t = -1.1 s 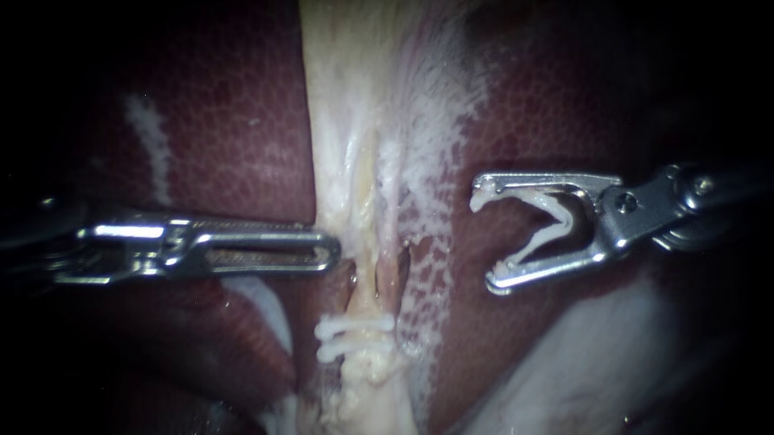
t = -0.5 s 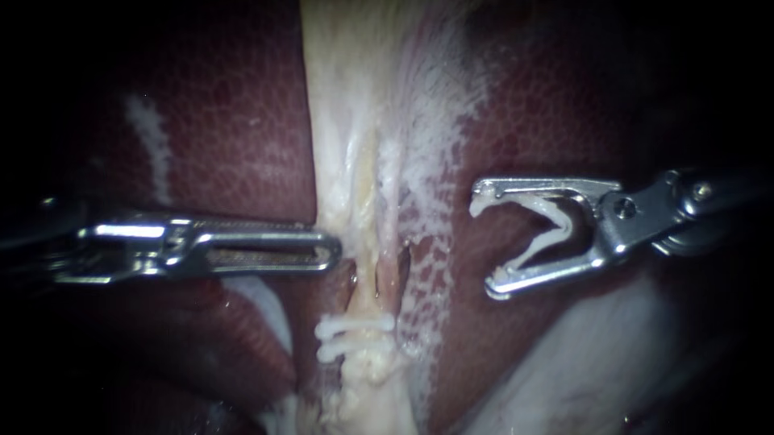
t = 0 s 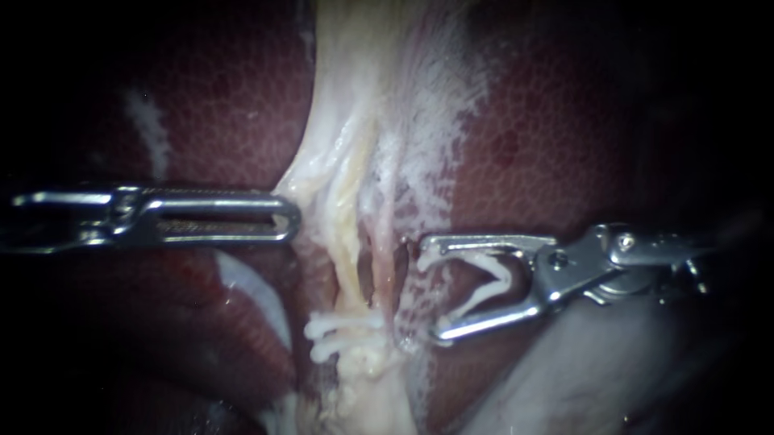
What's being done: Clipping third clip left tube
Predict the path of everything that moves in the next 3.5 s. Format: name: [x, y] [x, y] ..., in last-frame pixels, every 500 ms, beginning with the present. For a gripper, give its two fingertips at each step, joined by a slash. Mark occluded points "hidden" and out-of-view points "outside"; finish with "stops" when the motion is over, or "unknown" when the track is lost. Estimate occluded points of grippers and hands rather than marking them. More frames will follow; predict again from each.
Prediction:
white surgical clip: [467, 285] [422, 277] [386, 291] [363, 311] [344, 302] [327, 282] [318, 269] [317, 265]
pale gallbladder duct: [343, 240] [333, 242] [331, 243] [331, 247] [328, 242] [320, 233] stops
right gripper: [422, 243]/[434, 338] [381, 239]/[389, 325] [351, 256]/[347, 337] [324, 277]/[330, 358] [302, 270]/[316, 348] [288, 252]/[297, 327] [276, 256]/[278, 299] [273, 261]/[271, 283]

